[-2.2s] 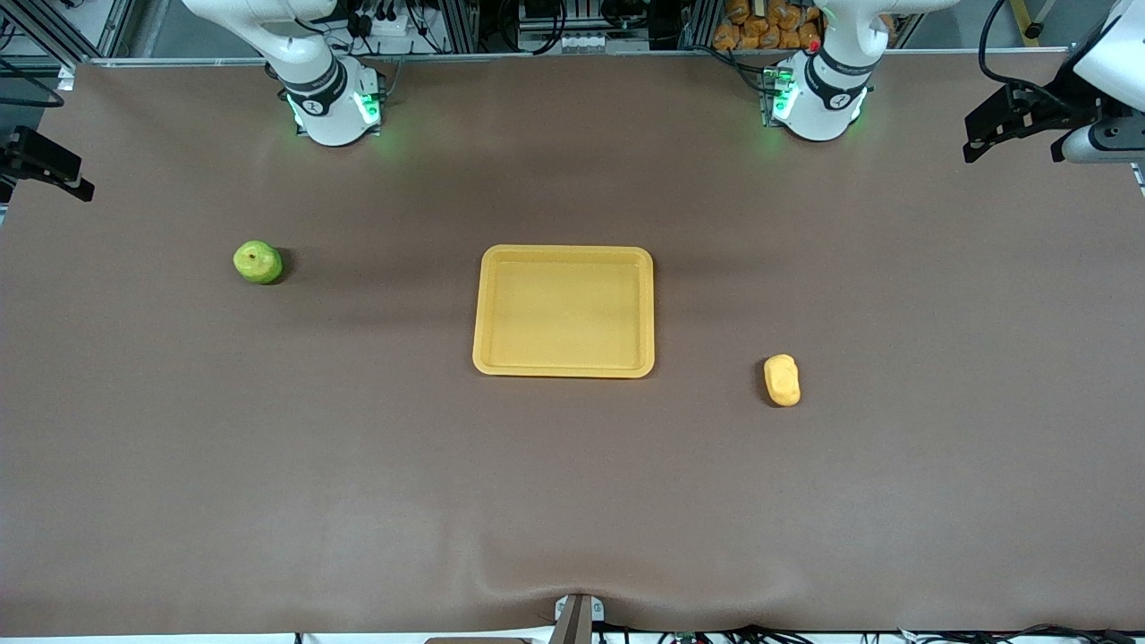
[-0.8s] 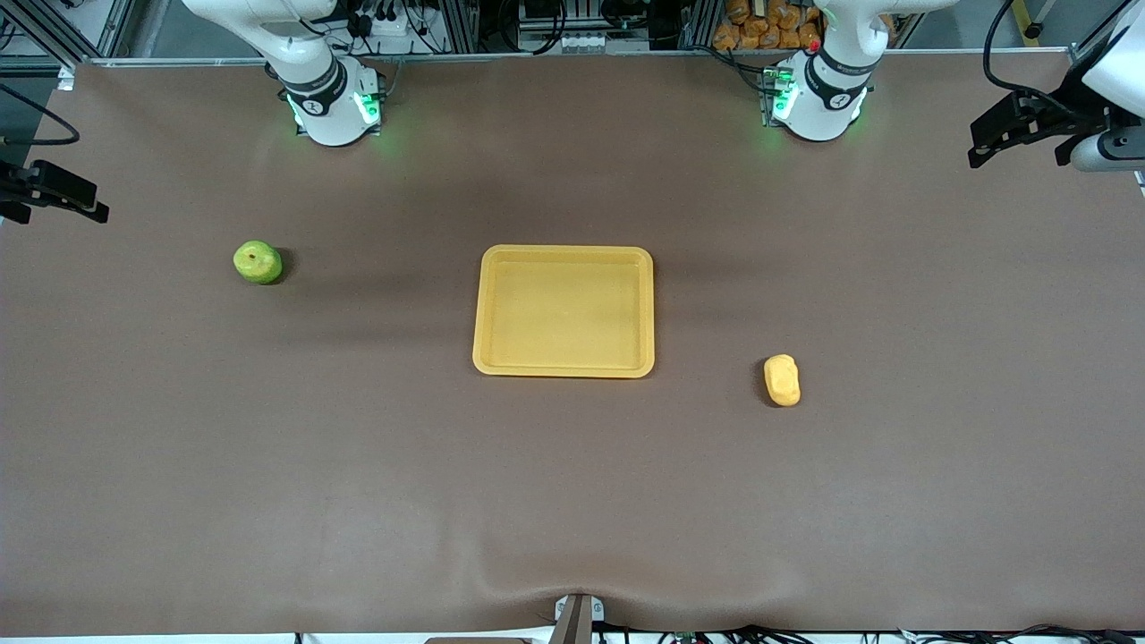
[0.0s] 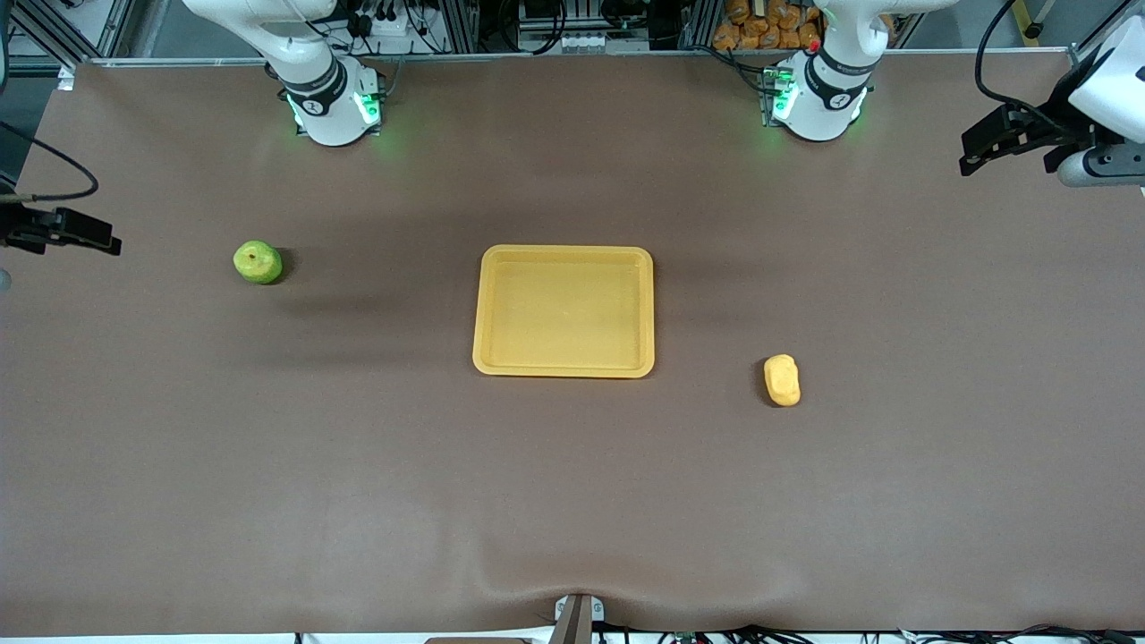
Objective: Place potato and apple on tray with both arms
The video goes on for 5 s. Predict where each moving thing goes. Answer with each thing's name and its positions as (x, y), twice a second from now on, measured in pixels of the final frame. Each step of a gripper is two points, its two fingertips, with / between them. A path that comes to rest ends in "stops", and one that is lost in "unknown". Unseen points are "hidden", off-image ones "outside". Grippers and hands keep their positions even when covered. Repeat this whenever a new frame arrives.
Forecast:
robot's left gripper: (970, 175)/(1051, 171) (957, 193)/(1035, 189) (942, 217)/(1016, 213) (922, 236)/(992, 234) (894, 258)/(961, 257) (858, 272)/(920, 269) (843, 293)/(903, 291) (831, 307)/(888, 306) (819, 328)/(874, 328) (808, 350)/(860, 348) (793, 369)/(842, 363)
robot's right gripper: (48, 247)/(118, 248) (64, 274)/(129, 276) (88, 288)/(149, 290) (121, 289)/(176, 292) (155, 291)/(205, 295) (180, 293)/(227, 296) (199, 287)/(244, 291) (213, 280)/(257, 284) (221, 272)/(264, 275) stops

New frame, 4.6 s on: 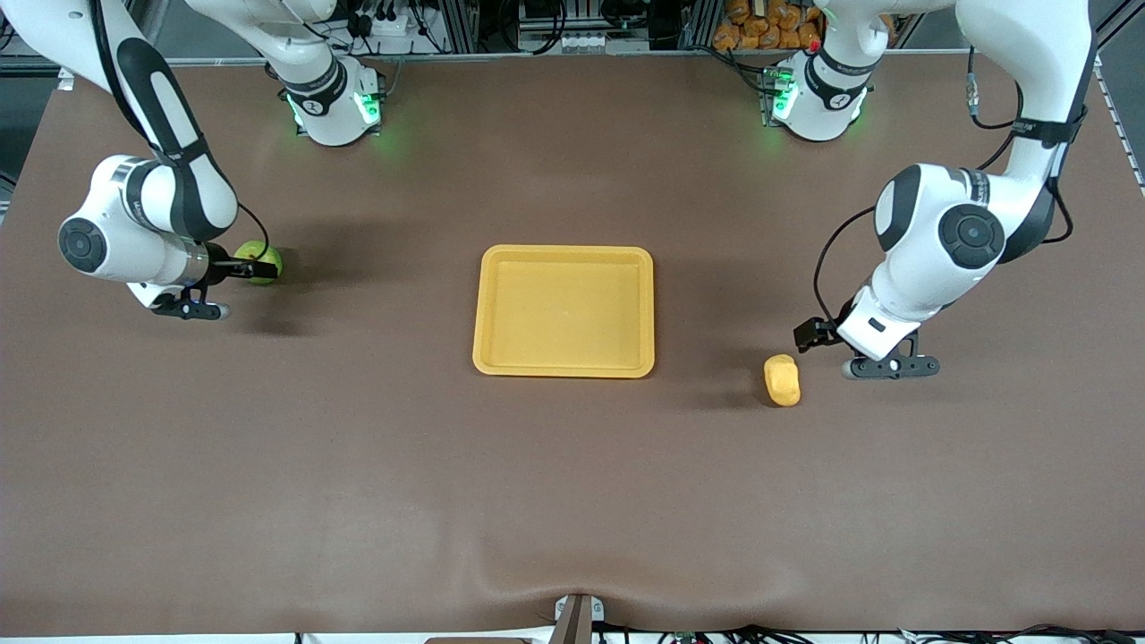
green apple: (258, 261) (258, 261) (259, 261) (261, 261) (258, 260) (245, 263) (228, 272) (224, 284) (241, 295) (270, 299) (297, 290)
yellow potato: (782, 379) (782, 379) (782, 379) (784, 379) (770, 372) (699, 338) (630, 304) (621, 300) (623, 304) stops
robot's left gripper: (806, 353)/(858, 351) (789, 371)/(837, 365) (774, 384)/(820, 378) (771, 388)/(808, 383) (764, 383)/(791, 381) (690, 351)/(719, 350) (618, 308)/(646, 307) (605, 308)/(632, 307) (608, 312)/(635, 311) (613, 316)/(640, 315) (600, 319)/(647, 318)
robot's right gripper: (231, 269)/(273, 272) (226, 266)/(269, 270) (233, 264)/(276, 268) (237, 263)/(281, 266) (240, 260)/(278, 264) (225, 259)/(264, 264) (210, 270)/(252, 274) (195, 284)/(239, 288) (220, 298)/(264, 299) (247, 301)/(291, 302) (272, 292)/(318, 294)

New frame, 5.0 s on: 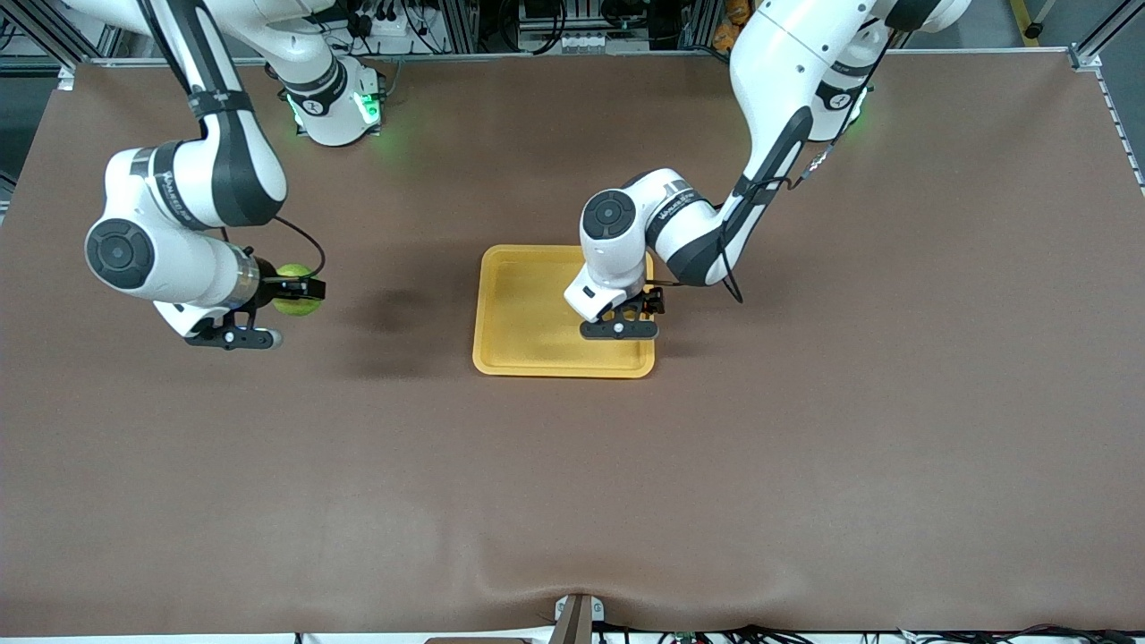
green apple: (297, 290) (356, 279) (407, 284) (459, 289) (510, 293) (508, 301) stops
robot's left gripper: (600, 319)/(647, 318) (645, 335)/(698, 328) (724, 325)/(786, 315) (825, 298)/(894, 291) (895, 255)/(972, 252) (949, 234)/(1031, 230) (951, 195)/(1033, 193) (975, 179)/(1059, 180) (970, 176)/(1050, 180) stops
robot's right gripper: (272, 292)/(318, 294) (332, 280)/(378, 284) (395, 272)/(439, 281) (462, 277)/(504, 290) (492, 290)/(530, 305) (492, 296)/(529, 311) (489, 300)/(526, 316) (487, 299)/(528, 317) (483, 288)/(527, 306) (452, 299)/(499, 321) (403, 326)/(450, 354)

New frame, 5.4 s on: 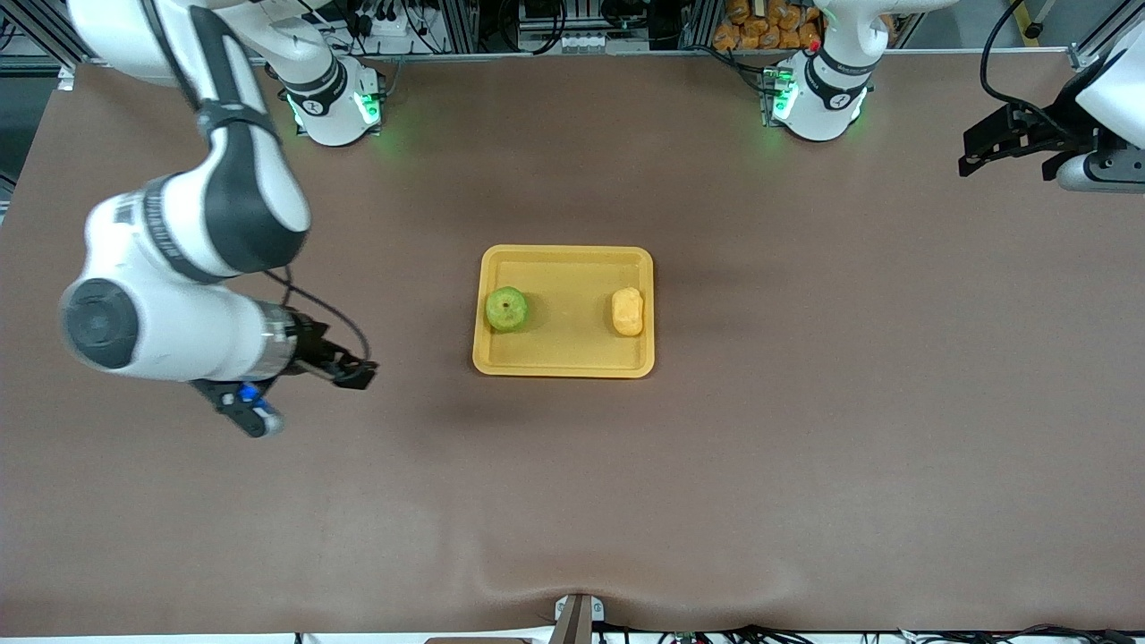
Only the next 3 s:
robot's left gripper: (968, 177)/(1048, 179) (970, 172)/(1050, 174) (971, 163)/(1053, 164) (972, 160)/(1053, 161) (975, 161)/(1056, 160) (978, 161)/(1059, 160) (986, 162)/(1066, 160)
robot's right gripper: (329, 332)/(374, 367) (213, 340)/(262, 370) (100, 299)/(156, 320) (17, 218)/(86, 225) (37, 195)/(111, 198) (5, 209)/(84, 206) (8, 212)/(87, 207)

